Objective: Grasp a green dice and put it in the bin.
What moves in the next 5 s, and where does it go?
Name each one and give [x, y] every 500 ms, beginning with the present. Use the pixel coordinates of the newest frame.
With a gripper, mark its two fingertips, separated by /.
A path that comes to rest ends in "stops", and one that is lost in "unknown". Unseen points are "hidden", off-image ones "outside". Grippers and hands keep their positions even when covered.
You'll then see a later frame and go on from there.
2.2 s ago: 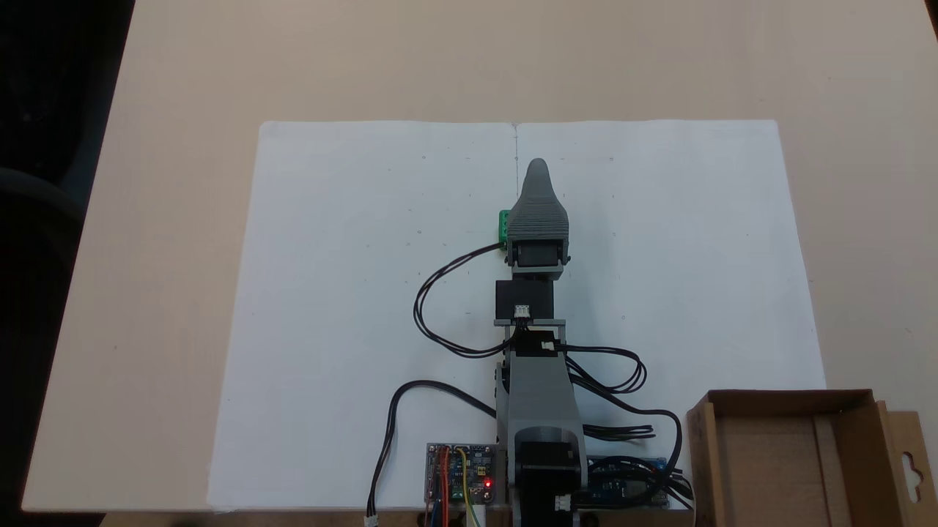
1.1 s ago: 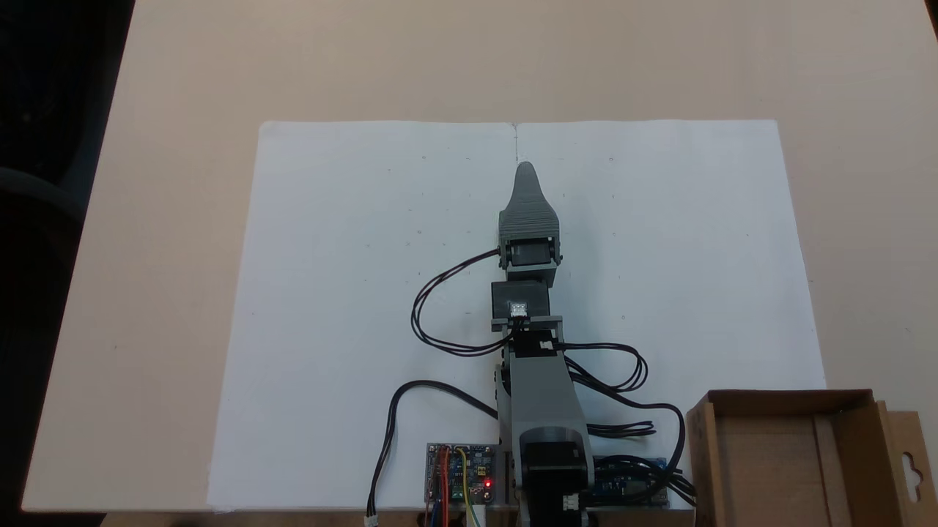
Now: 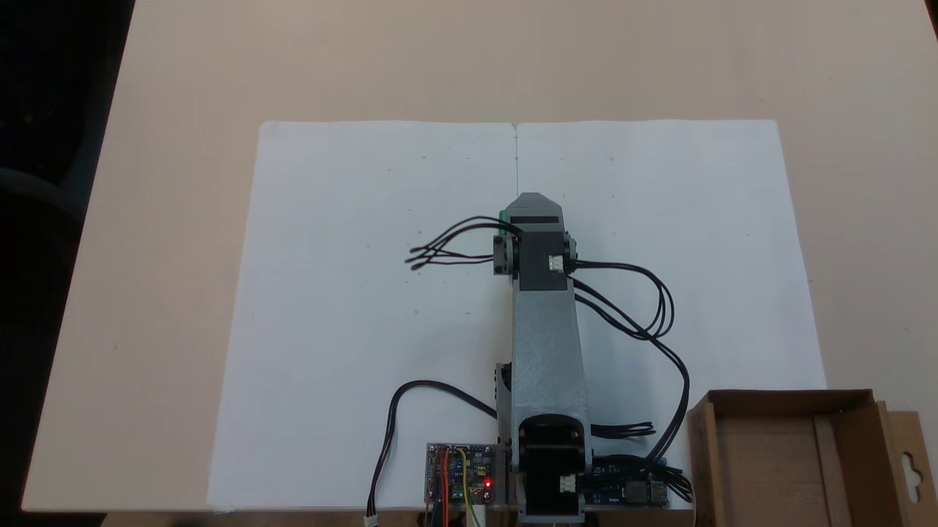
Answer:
gripper: [528, 177]/[527, 228] [528, 175]/[523, 223] [515, 186]/[511, 232] [515, 183]/[509, 227] [519, 185]/[512, 227] [522, 188]/[515, 229] [520, 194]/[513, 234] [516, 197]/[510, 236] [518, 201]/[512, 236] [516, 215]/[512, 237] [537, 184]/[531, 206]

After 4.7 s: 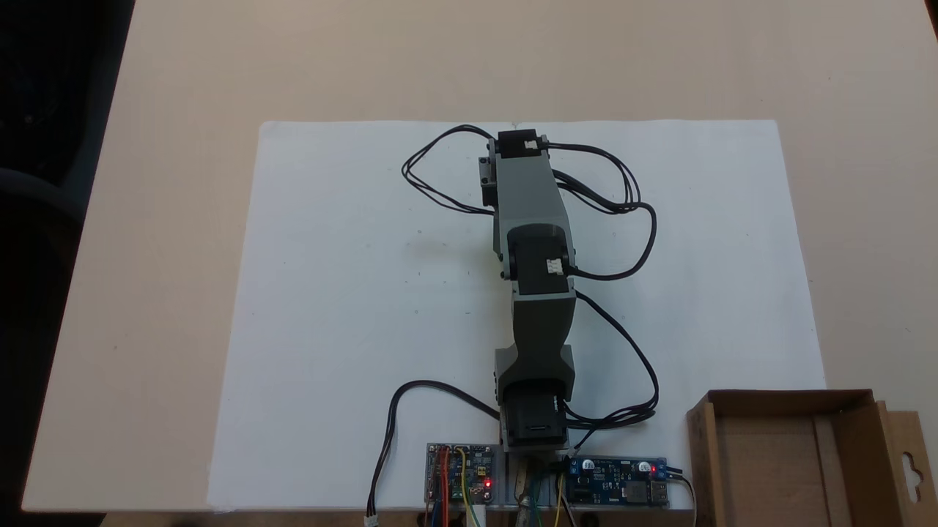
gripper: [517, 214]/[513, 236] [588, 140]/[578, 163] [805, 167]/[777, 184] [906, 305]/[869, 314] [901, 446]/[863, 448] [901, 459]/[837, 464] outside/[882, 394] [897, 76]/[847, 128] outside/[689, 56] [600, 60]/[588, 112] [563, 125]/[556, 167]

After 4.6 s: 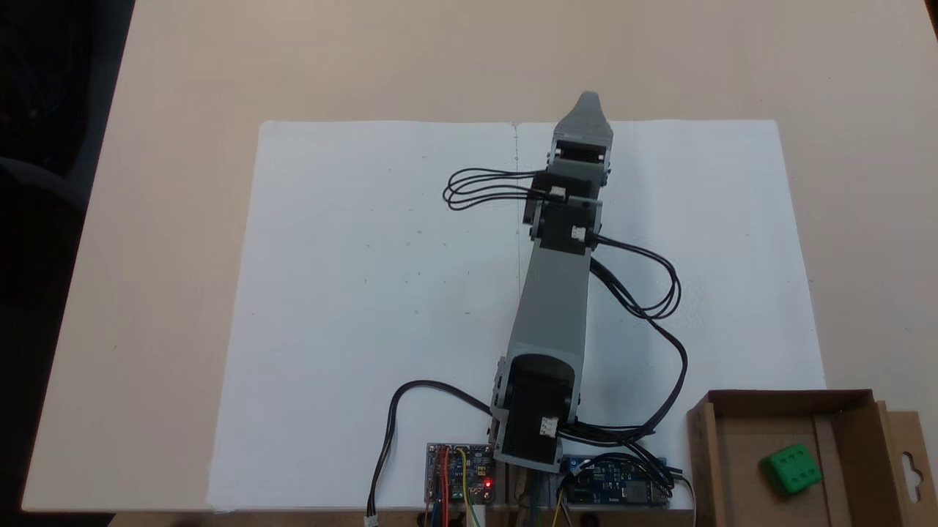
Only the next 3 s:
gripper: [592, 77]/[581, 127] [561, 122]/[555, 163] [539, 149]/[536, 177] [533, 165]/[529, 173] [540, 166]/[536, 174] stops

